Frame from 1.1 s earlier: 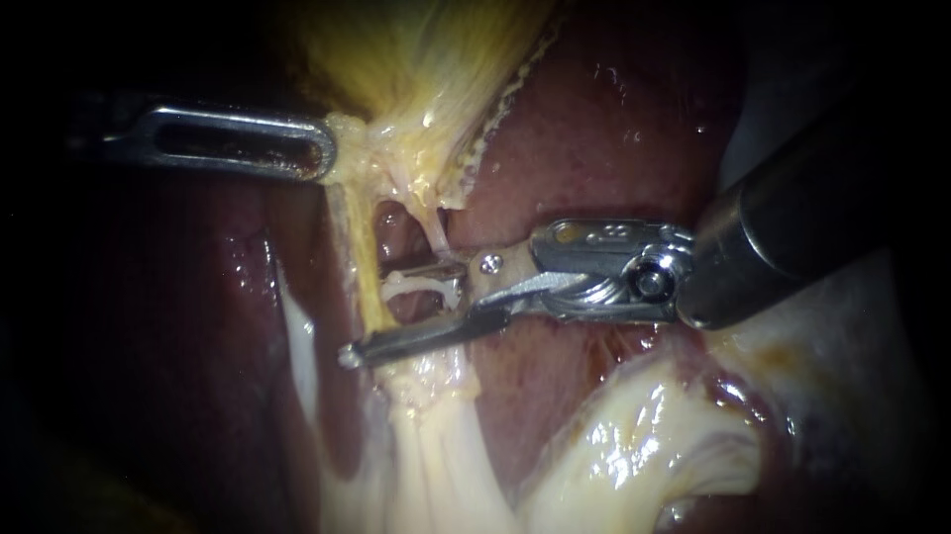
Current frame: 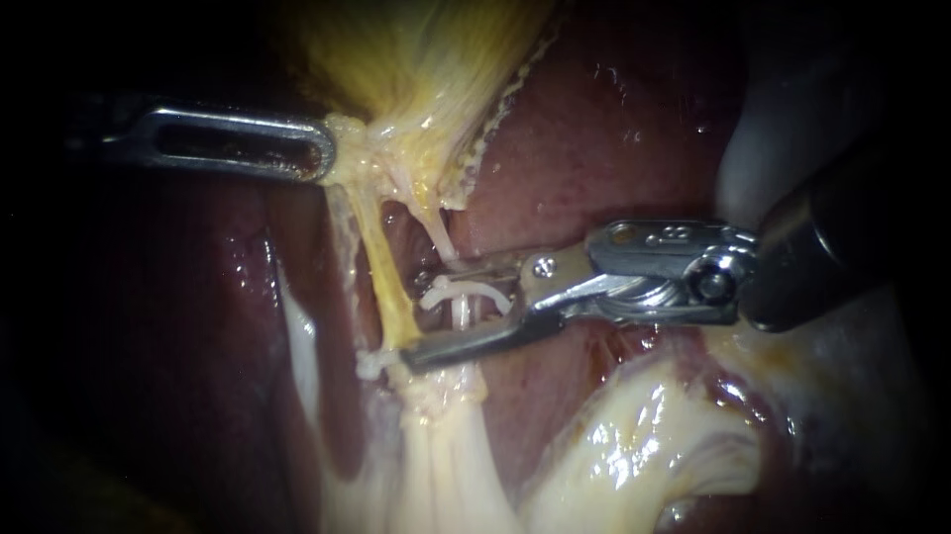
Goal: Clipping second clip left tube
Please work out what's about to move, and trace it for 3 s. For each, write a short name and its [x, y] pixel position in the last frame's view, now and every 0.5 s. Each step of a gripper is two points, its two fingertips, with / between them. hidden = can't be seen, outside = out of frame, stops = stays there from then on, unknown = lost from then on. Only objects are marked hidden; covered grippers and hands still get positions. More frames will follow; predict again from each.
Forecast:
white plastic surgical clip: [443, 322] [439, 315] [407, 311] [393, 337] [380, 363] [374, 372] [370, 367]
right gripper (clip applier): [415, 282]/[392, 362] [418, 273]/[392, 353] [377, 267]/[355, 343] [353, 297]/[340, 372] [329, 326]/[324, 402] [314, 342]/[319, 412] [303, 353]/[312, 393]

